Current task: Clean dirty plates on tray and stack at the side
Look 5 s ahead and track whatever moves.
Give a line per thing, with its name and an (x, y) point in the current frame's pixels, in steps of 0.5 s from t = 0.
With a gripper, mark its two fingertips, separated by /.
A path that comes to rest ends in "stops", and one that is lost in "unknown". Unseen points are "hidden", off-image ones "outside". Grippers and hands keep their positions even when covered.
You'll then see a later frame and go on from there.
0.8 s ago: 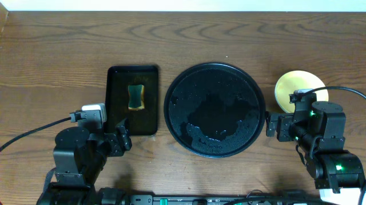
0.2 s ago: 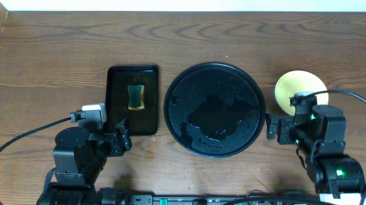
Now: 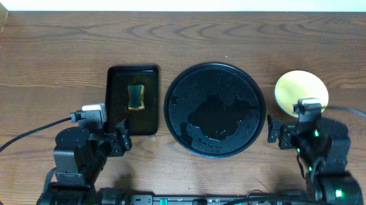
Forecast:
robot's left gripper: (100, 122)/(126, 121) (100, 122)/(127, 121) (100, 122)/(127, 121) (100, 122)/(127, 121) (100, 122)/(127, 121) (100, 126)/(126, 125) (107, 119)/(130, 118) (105, 117)/(129, 116) stops
robot's right gripper: (269, 115)/(302, 113) (269, 114)/(304, 108) (261, 119)/(293, 114) stops

